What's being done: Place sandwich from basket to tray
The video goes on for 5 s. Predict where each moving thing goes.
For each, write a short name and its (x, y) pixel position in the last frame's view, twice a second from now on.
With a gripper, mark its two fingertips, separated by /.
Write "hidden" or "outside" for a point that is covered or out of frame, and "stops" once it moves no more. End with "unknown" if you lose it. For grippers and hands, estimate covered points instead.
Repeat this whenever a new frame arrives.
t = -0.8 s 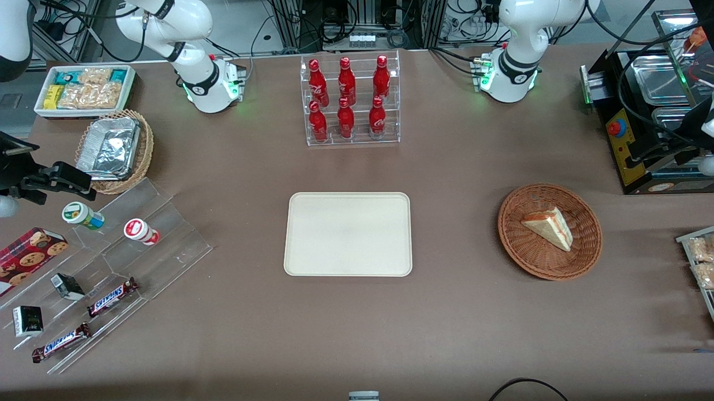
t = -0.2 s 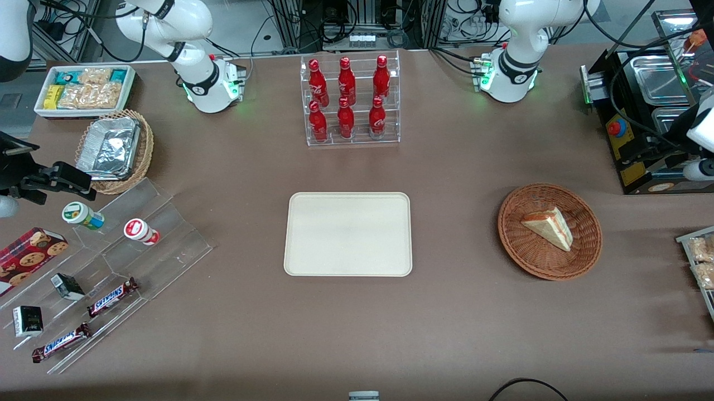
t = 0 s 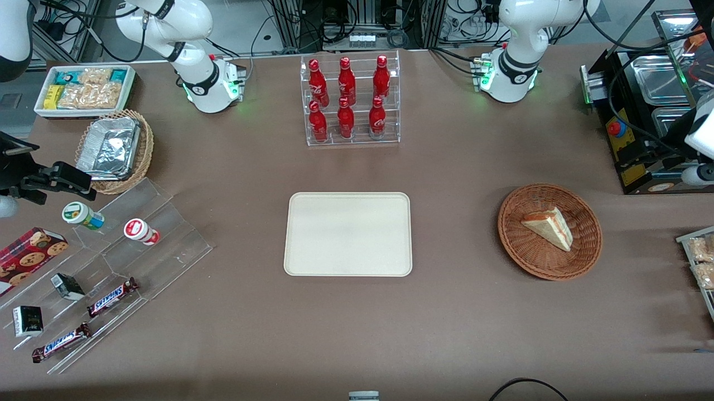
triangular sandwich: (550, 227) (550, 227) (550, 227) (550, 227) (550, 227) (550, 228) (552, 230) (553, 231) (554, 231) (547, 231) (501, 231)
gripper: (619, 169)/(662, 165) (606, 189)/(639, 170) (579, 214)/(601, 191) (562, 229)/(581, 206) (554, 233)/(570, 210) (547, 230)/(564, 207) (544, 232)/(558, 209) (547, 226)/(552, 217) (558, 221)/(561, 216) (547, 219)/(551, 215) (491, 216)/(496, 212)

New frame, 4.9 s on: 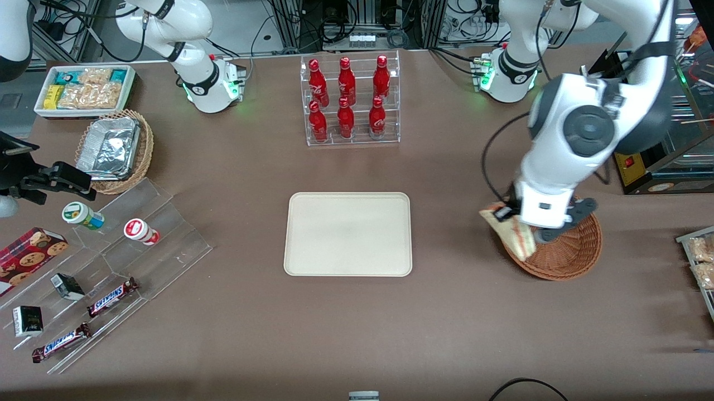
triangular sandwich: (510, 231) (470, 231) (430, 232) (393, 233) (389, 233) stops
gripper: (506, 217)/(511, 213) (444, 218)/(451, 216) (413, 215)/(420, 214) (391, 216)/(397, 216) (383, 217)/(389, 217) (380, 221)/(389, 221) (370, 221)/(397, 221) (376, 219)/(409, 215) (425, 206)/(464, 196) (492, 191)/(535, 177) (579, 170)/(625, 158)

